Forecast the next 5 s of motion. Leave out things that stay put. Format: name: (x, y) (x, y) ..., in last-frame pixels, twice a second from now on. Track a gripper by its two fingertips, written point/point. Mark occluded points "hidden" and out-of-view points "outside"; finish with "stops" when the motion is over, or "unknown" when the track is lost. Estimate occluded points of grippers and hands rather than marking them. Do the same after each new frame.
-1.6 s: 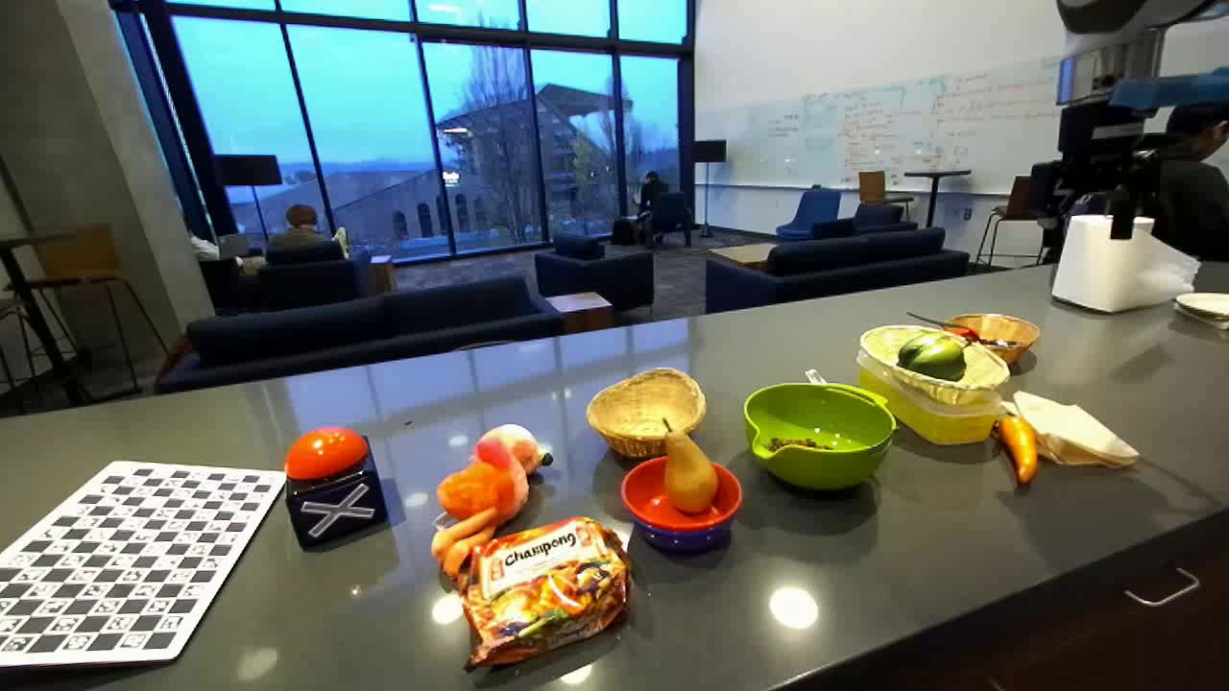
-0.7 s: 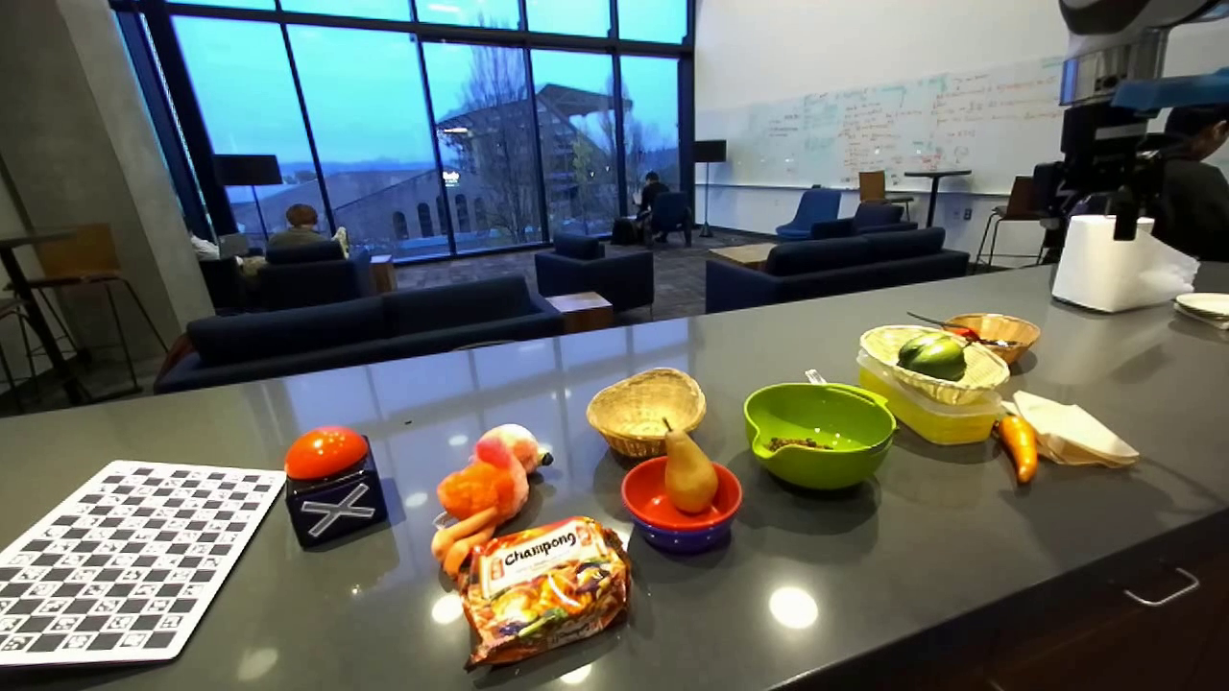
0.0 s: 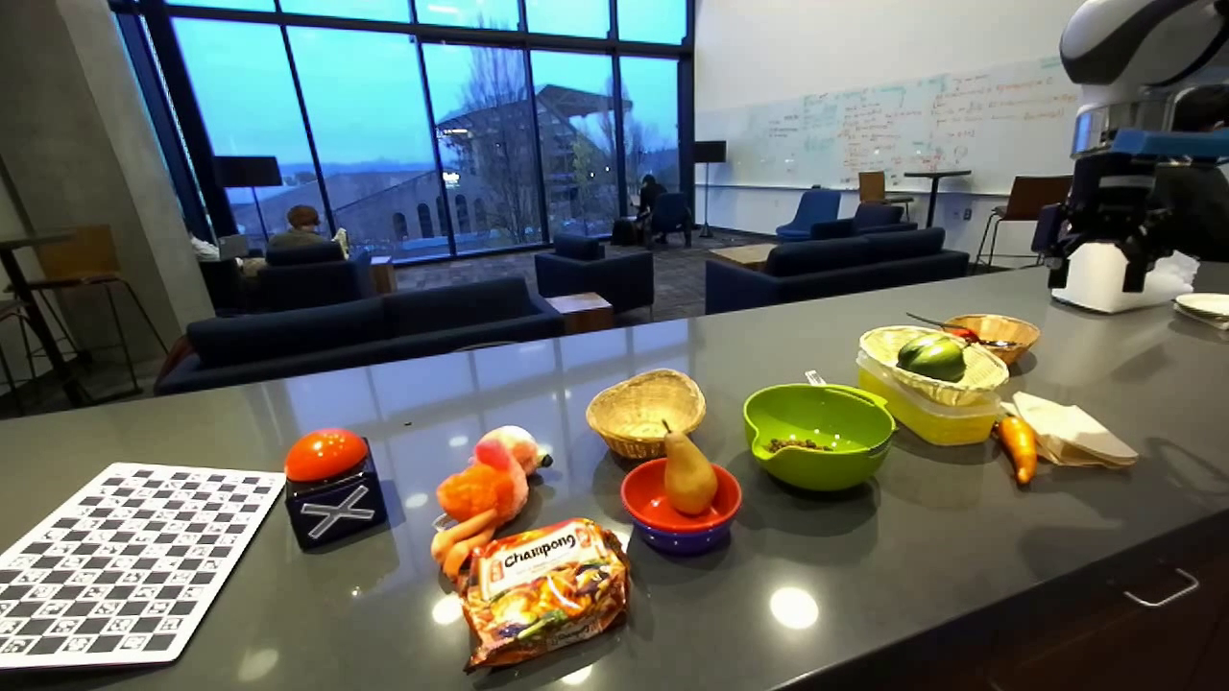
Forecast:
gripper: (1131, 293)/(1062, 290) (1068, 322)/(999, 305) (1050, 343)/(979, 322) (1087, 347)/(1010, 330) (1123, 357)/(1042, 340) (1112, 388)/(1034, 372) (1102, 409)/(1028, 391) (1086, 416)/(1016, 398) (1079, 423)/(1016, 407) (1051, 421)/(1029, 415) (1037, 415)/(1036, 415)

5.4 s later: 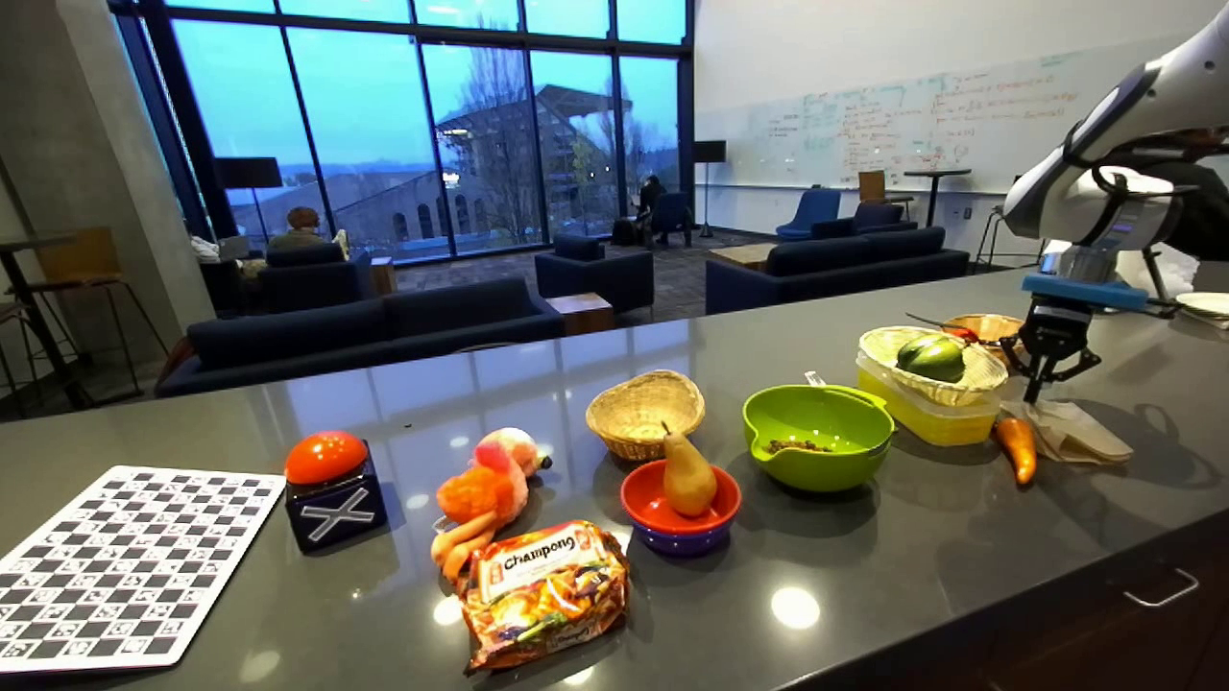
brown paper napkin: (1066, 430) (1064, 419) (1063, 404) (1062, 388) (1060, 380) (1044, 362) (1034, 355) (1024, 357) (1007, 369) (992, 387) (977, 386)
gripper: (1032, 405)/(1031, 405) (1032, 372)/(1031, 372) (1048, 335)/(1047, 335) (1070, 307)/(1070, 307) (1064, 295)/(1063, 295) (1038, 281)/(1037, 281) (1020, 280)/(1020, 280) (1009, 289)/(1008, 289) (994, 299)/(994, 299) (985, 317)/(984, 317) (958, 317)/(958, 317)

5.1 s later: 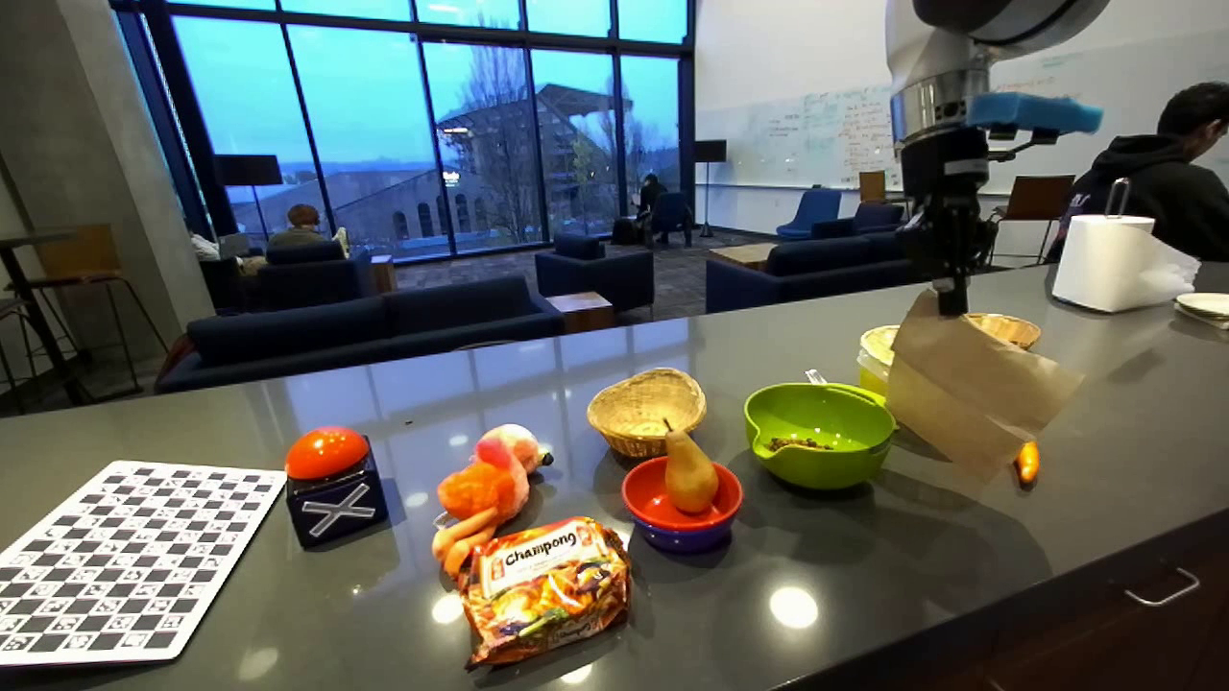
brown paper napkin: (974, 386) (954, 386) (949, 395) (934, 383) (933, 376) (933, 381) (922, 358) (851, 338) (802, 336) (788, 338) (788, 344)
gripper: (954, 316)/(954, 317) (945, 315)/(944, 315) (927, 325)/(926, 325) (915, 318)/(914, 318) (933, 311)/(933, 311) (945, 329)/(945, 329) (923, 293)/(923, 292) (857, 272)/(857, 272) (810, 284)/(809, 284) (795, 284)/(795, 284) (803, 290)/(803, 290)

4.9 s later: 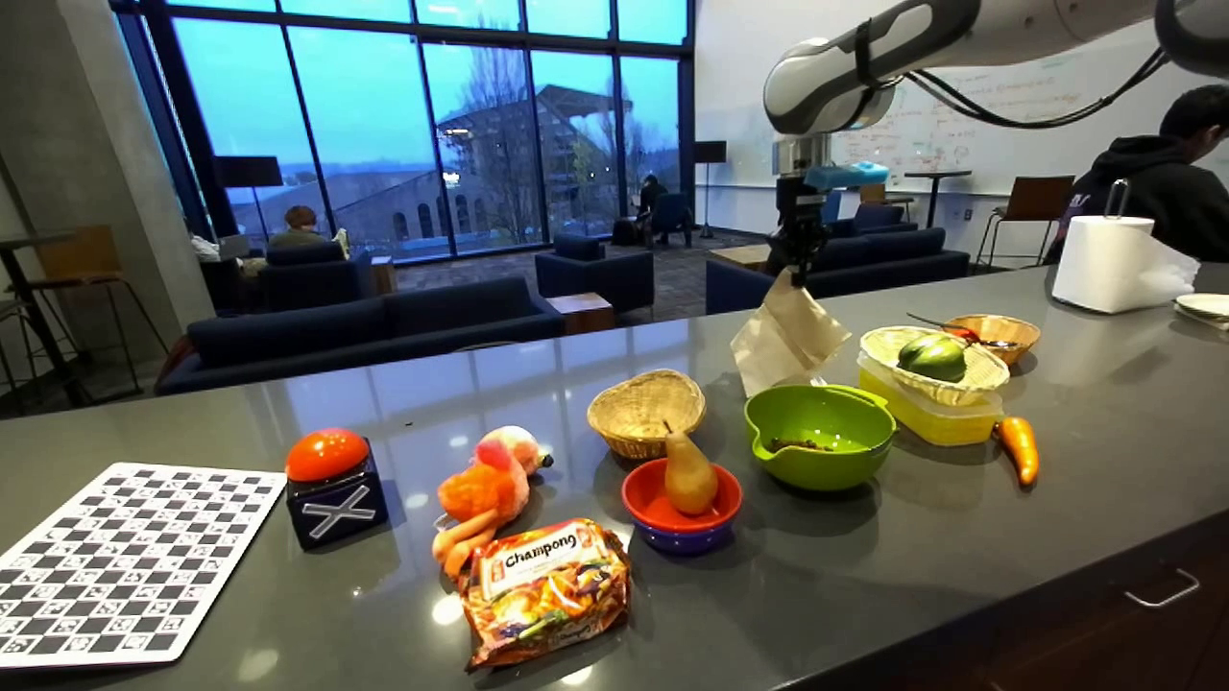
brown paper napkin: (787, 340) (791, 354) (787, 372) (787, 377) (791, 380) (791, 382) (777, 385) (765, 389) (755, 394) (744, 397) (734, 398)
gripper: (800, 287)/(800, 287) (805, 307)/(804, 307) (800, 340)/(799, 340) (803, 361)/(803, 361) (815, 370)/(814, 370) (816, 375)/(816, 375) (793, 376)/(793, 376) (780, 400)/(780, 400) (763, 408)/(763, 409) (743, 407)/(742, 407) (736, 401)/(735, 402)

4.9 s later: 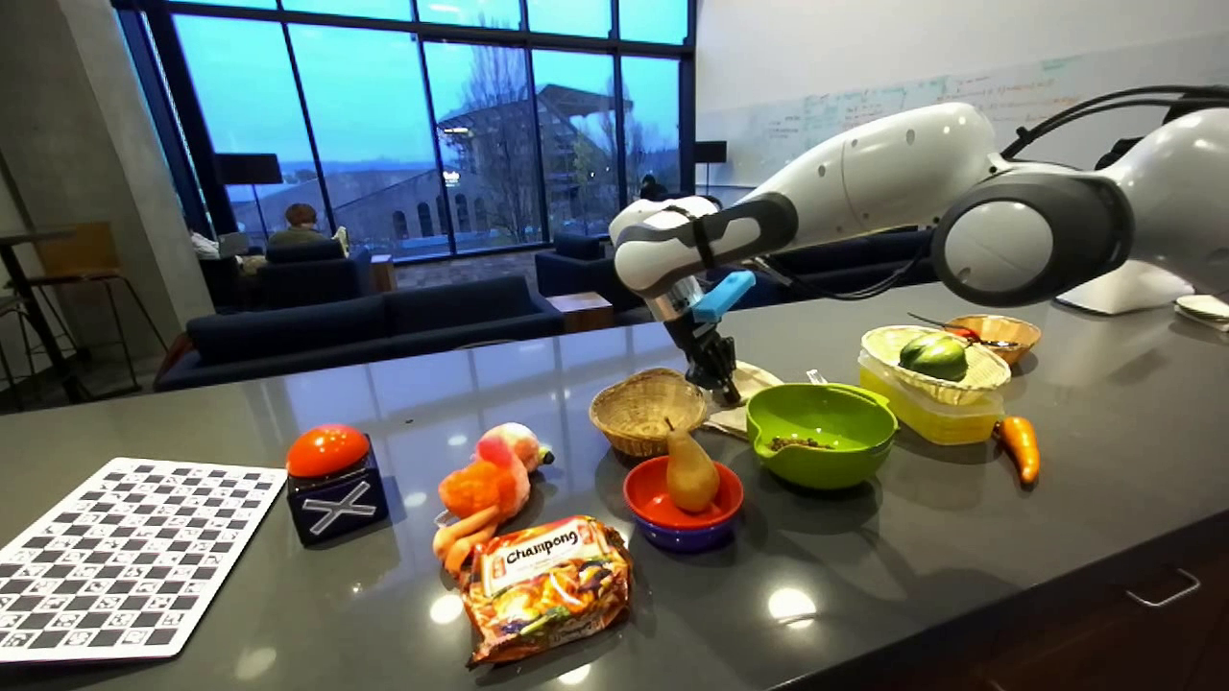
brown paper napkin: (735, 399) (736, 391) (764, 381) (775, 379) (770, 383) (761, 386) (748, 393) (735, 398) (723, 402) stops
gripper: (736, 402)/(736, 402) (749, 389)/(749, 389) (791, 372)/(791, 372) (807, 365)/(806, 366) (799, 375)/(799, 375) (800, 394)/(800, 394) (781, 401)/(781, 401) (775, 410)/(774, 410) (768, 413)/(768, 413) (761, 407)/(761, 407) (759, 399)/(759, 400)

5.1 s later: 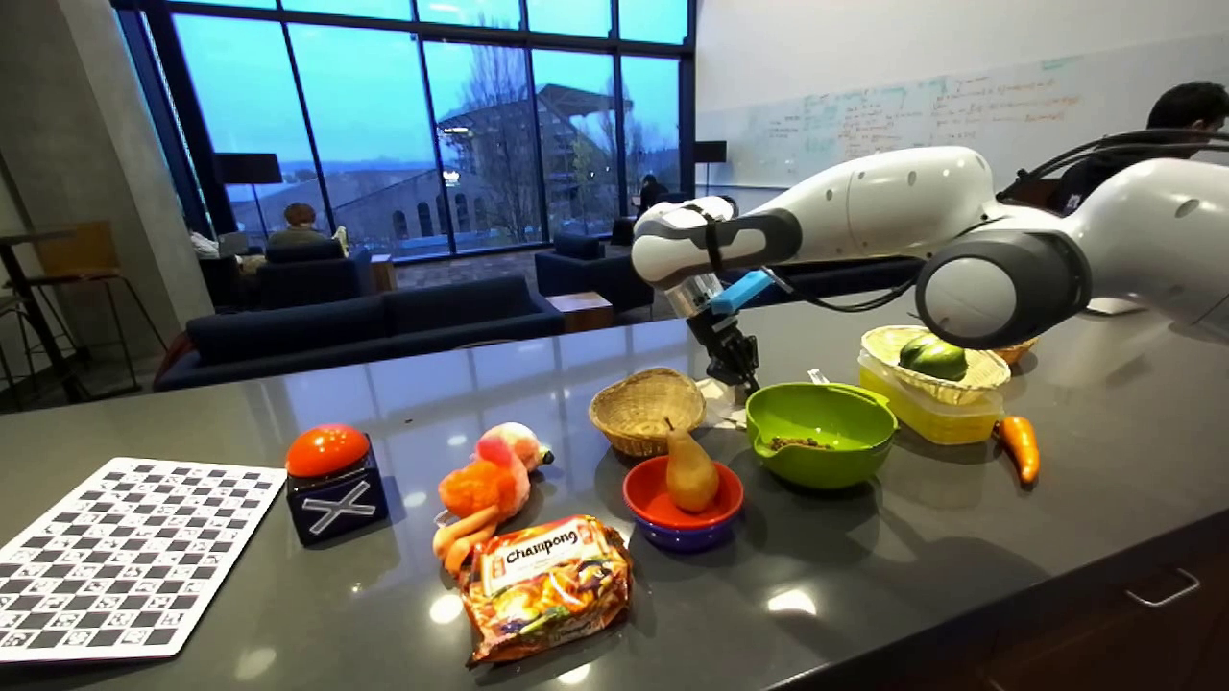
brown paper napkin: (716, 405) (716, 405) (709, 399) (702, 393) (695, 387) (694, 382) (703, 376) (720, 369) (735, 363) (753, 361) (768, 364)
gripper: (759, 400)/(759, 400) (759, 401)/(759, 401) (752, 402)/(751, 402) (723, 397)/(722, 397) (698, 393)/(698, 393) (697, 390)/(697, 390) (714, 383)/(714, 383) (733, 374)/(732, 374) (749, 369)/(749, 369) (766, 369)/(766, 369) (783, 375)/(782, 375)

